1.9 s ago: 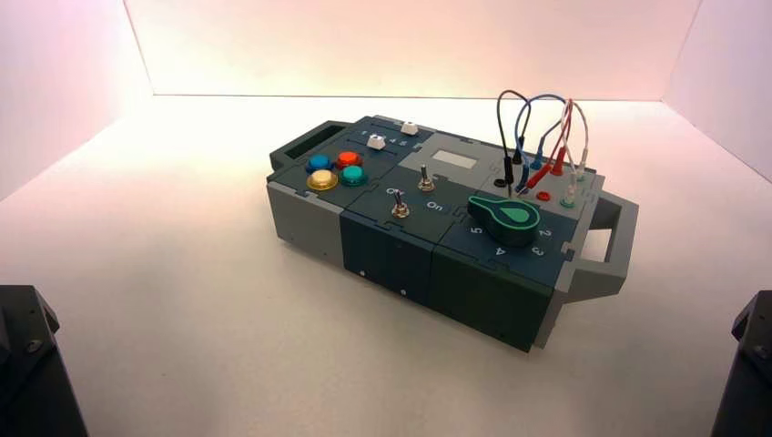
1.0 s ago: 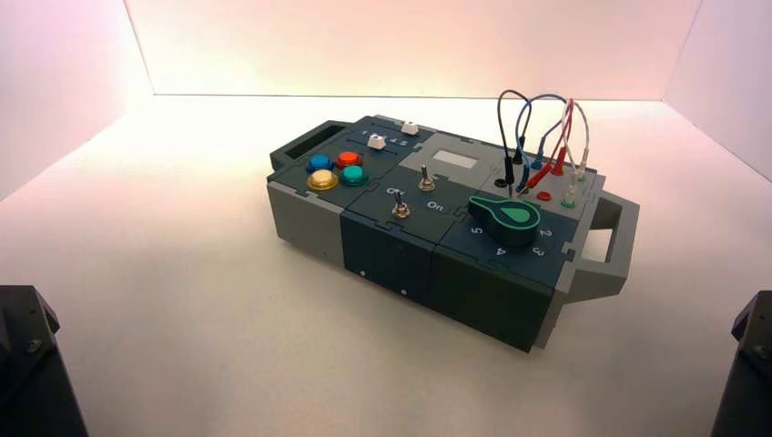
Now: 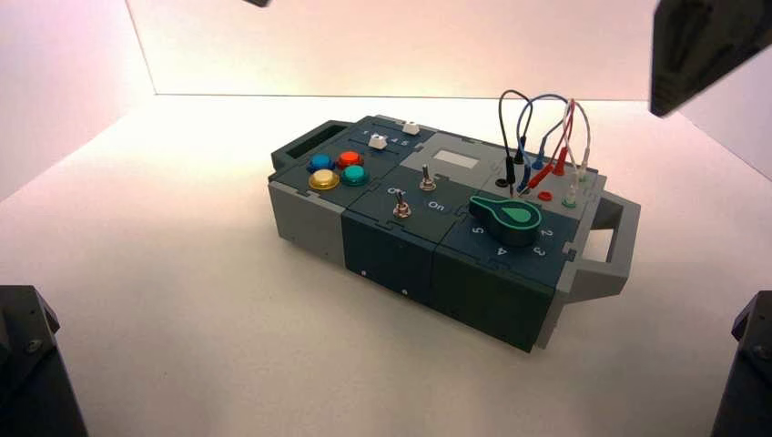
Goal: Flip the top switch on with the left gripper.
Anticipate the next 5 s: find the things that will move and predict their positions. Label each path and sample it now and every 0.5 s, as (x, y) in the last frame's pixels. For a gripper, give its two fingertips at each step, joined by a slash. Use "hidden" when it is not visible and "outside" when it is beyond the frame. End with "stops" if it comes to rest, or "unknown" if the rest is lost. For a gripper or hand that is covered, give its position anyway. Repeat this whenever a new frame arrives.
robot's left gripper: outside (304, 43)/(305, 43) (311, 50)/(311, 50) (323, 59)/(324, 59) (391, 104)/(391, 104) (401, 139)/(401, 139) (410, 182)/(411, 182) (422, 173)/(422, 173) (420, 176)/(421, 176) (422, 172)/(422, 172) (426, 166)/(426, 166)
robot's right gripper: (673, 111)/(674, 111) (652, 151)/(653, 151) (626, 191)/(626, 191) (605, 230)/(606, 230) stops

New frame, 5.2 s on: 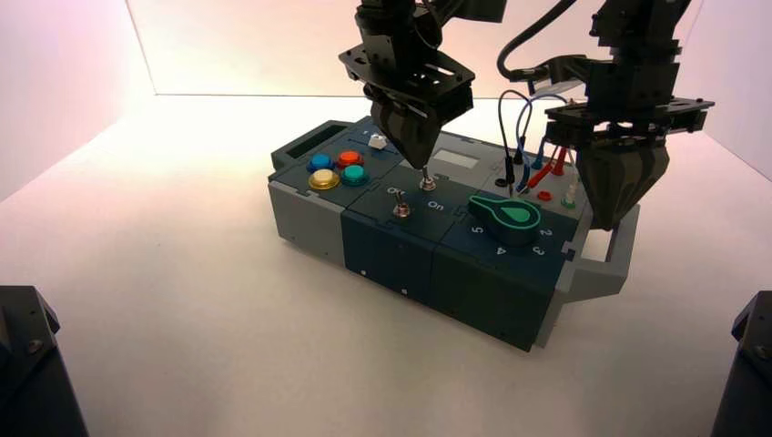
robot's left gripper: (426, 168)/(426, 168) (485, 171)/(485, 171) (478, 145)/(478, 145) (427, 157)/(427, 157) (427, 176)/(427, 177) (427, 181)/(427, 181) (400, 199)/(400, 199) (420, 174)/(420, 175) stops

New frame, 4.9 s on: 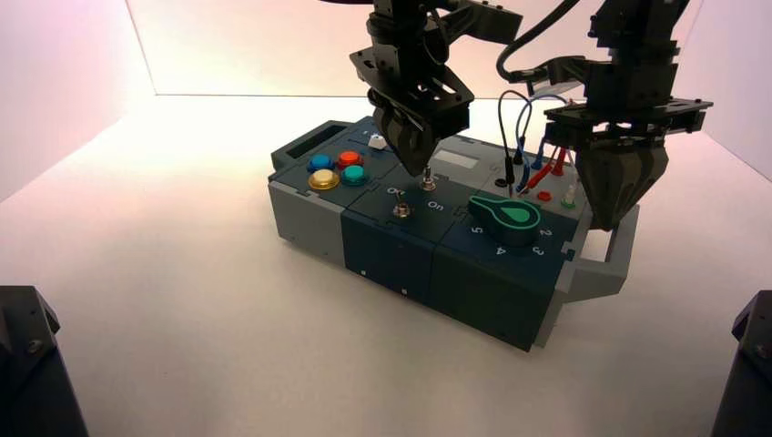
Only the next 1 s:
robot's left gripper: (421, 174)/(421, 174) (427, 176)/(427, 176) (438, 179)/(439, 180)

